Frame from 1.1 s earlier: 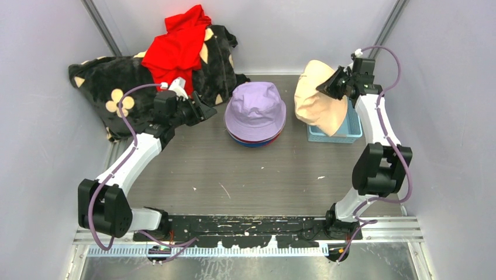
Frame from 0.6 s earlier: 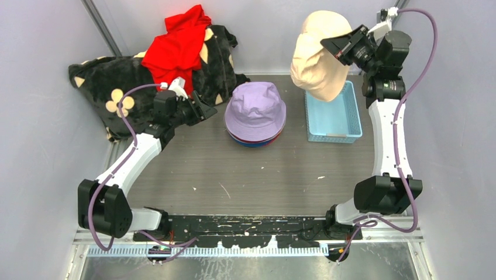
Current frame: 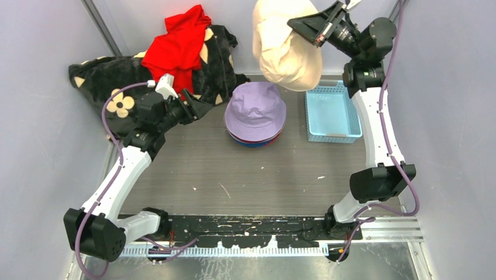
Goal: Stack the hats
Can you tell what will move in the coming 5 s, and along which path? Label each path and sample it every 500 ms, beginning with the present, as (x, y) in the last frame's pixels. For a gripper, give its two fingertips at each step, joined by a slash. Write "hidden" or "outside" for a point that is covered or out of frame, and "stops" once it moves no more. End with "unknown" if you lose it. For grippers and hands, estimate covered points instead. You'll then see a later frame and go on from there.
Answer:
peach bucket hat: (288, 40) (248, 60) (243, 75) (246, 83) (255, 95) (253, 105) stops
robot's left gripper: (201, 109)/(210, 105) (191, 110)/(202, 105) (188, 109)/(199, 104) (188, 109)/(199, 104) (192, 109)/(202, 103) (202, 103)/(211, 97) (215, 96)/(220, 91) (224, 96)/(226, 91) (227, 91)/(227, 90) (227, 94)/(227, 94) (228, 95)/(228, 94)
robot's right gripper: (287, 22)/(287, 22) (250, 41)/(250, 42) (240, 56)/(240, 56) (243, 65)/(243, 66) (269, 71)/(269, 72) (273, 79)/(274, 83) (295, 73)/(298, 80) (295, 86)/(299, 93) (297, 90)/(301, 96) (293, 99)/(297, 105) (285, 99)/(288, 104)

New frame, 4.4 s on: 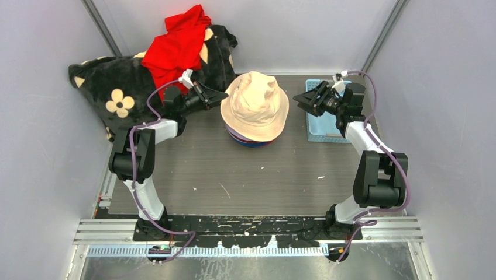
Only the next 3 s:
robot's left gripper: (227, 95)/(227, 95) (228, 95)/(228, 95) (227, 95)/(228, 95) (228, 103)/(228, 103) (226, 105)/(226, 105) (211, 114)/(217, 107) (198, 106)/(209, 97)
robot's right gripper: (294, 98)/(298, 104) (285, 99)/(288, 104) (286, 102)/(287, 103) (287, 111)/(287, 111) (287, 113)/(287, 113) (297, 105)/(306, 117) (330, 91)/(338, 107)

